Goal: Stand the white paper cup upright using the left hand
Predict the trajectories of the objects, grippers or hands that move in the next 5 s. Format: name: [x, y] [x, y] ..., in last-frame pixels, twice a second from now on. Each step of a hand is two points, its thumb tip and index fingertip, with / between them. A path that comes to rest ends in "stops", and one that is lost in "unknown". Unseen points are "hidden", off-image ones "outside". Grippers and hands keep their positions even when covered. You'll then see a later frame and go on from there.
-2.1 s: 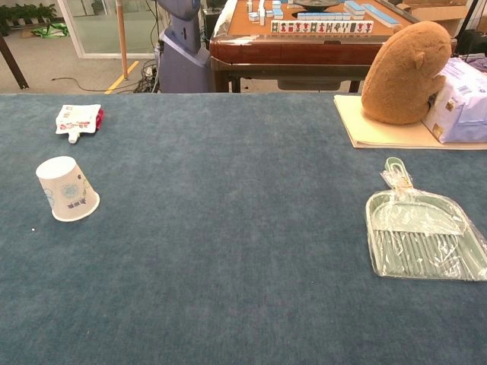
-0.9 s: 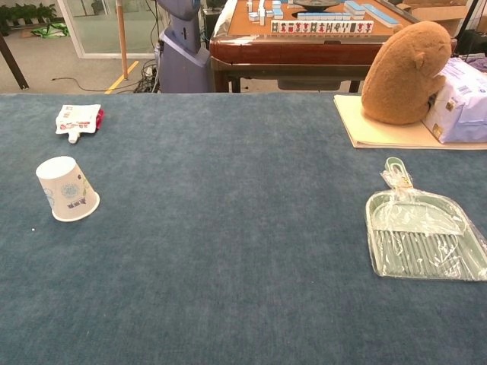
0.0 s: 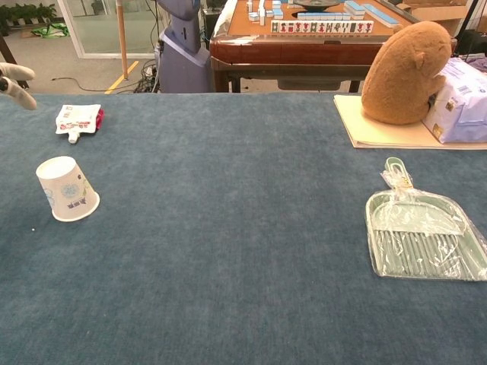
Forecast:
white paper cup: [68, 189] [68, 189] [68, 189] [68, 189] [67, 190] [63, 190] [60, 190] [60, 185] [60, 180] [58, 183] [58, 195]
left robot hand: [0, 167]/[34, 106] [11, 176]/[60, 114] [19, 184]/[75, 128] [24, 195]/[79, 143] [30, 203]/[77, 157] [35, 203]/[68, 164] [43, 200]/[62, 165] [45, 195]/[58, 159] [46, 191]/[49, 155] [44, 194]/[43, 157] [34, 203]/[46, 157]

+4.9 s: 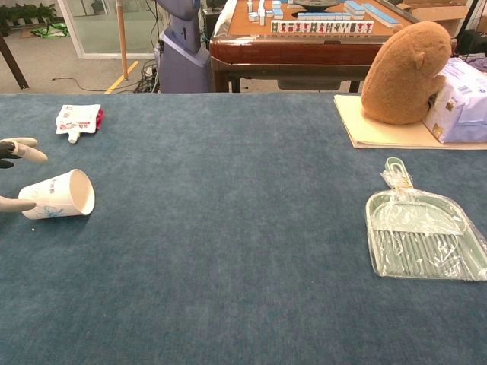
white paper cup: [59, 195] [58, 195] [58, 195] [58, 195] [58, 195] [58, 195] [58, 195] [58, 195] [58, 188] [54, 165] [36, 159]
left robot hand: [35, 205]/[46, 160] [30, 198]/[45, 144] [37, 205]/[60, 152] [27, 205]/[65, 148] [27, 208]/[75, 153] [40, 211]/[81, 161] [44, 214]/[76, 171] [56, 212]/[79, 173] [65, 198]/[69, 162] [60, 171]/[54, 137] [40, 163]/[29, 130]

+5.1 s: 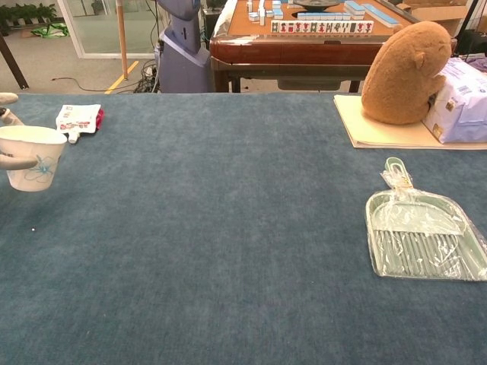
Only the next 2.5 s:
white paper cup: [32, 157] [27, 173] [22, 182] [16, 186] [11, 189] [11, 189]
left robot hand: [37, 162]/[24, 129] [31, 179]/[19, 144] [26, 189]/[15, 153] [20, 193]/[12, 147] [14, 193]/[11, 138] outside

